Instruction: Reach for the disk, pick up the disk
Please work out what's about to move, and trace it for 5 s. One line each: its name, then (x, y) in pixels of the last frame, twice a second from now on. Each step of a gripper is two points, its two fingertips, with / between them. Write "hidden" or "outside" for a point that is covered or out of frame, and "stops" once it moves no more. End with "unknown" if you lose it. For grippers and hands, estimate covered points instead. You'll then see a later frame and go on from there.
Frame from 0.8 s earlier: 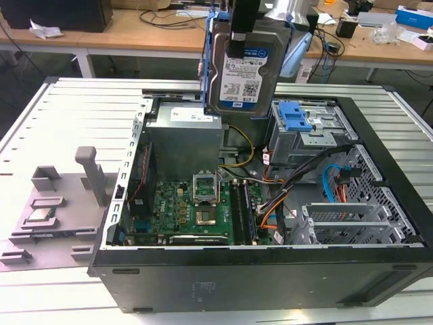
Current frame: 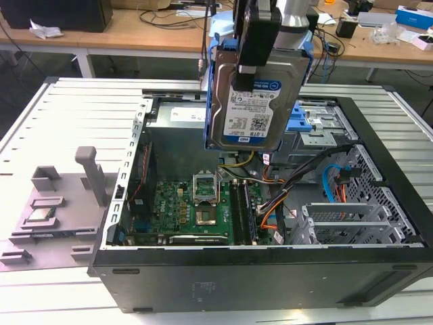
hard disk in blue caddy: (254, 99) (257, 108) (260, 118) (266, 135) (274, 151) (288, 158) (301, 160) (320, 160) (337, 160) (353, 160) (364, 160)
black two-finger gripper: (243, 89)/(242, 81) (245, 99)/(244, 91) (248, 110)/(247, 101) (252, 128)/(250, 118) (258, 147)/(257, 136) (273, 156)/(271, 144) (288, 159)/(285, 148) (310, 160)/(306, 148) (331, 160)/(326, 148) (350, 160)/(345, 148) (363, 160)/(357, 148)

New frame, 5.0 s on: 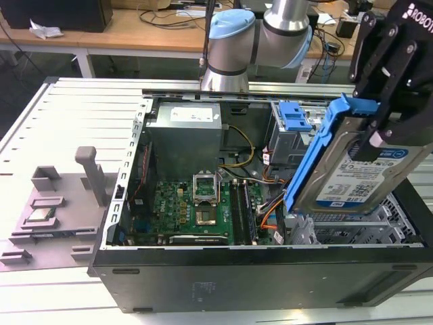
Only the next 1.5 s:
hard disk in blue caddy: (364, 160) (370, 165) (379, 166) (391, 165)
black two-finger gripper: (363, 160)/(357, 148) (371, 164)/(365, 153) (382, 165)/(376, 154) (395, 163)/(388, 152)

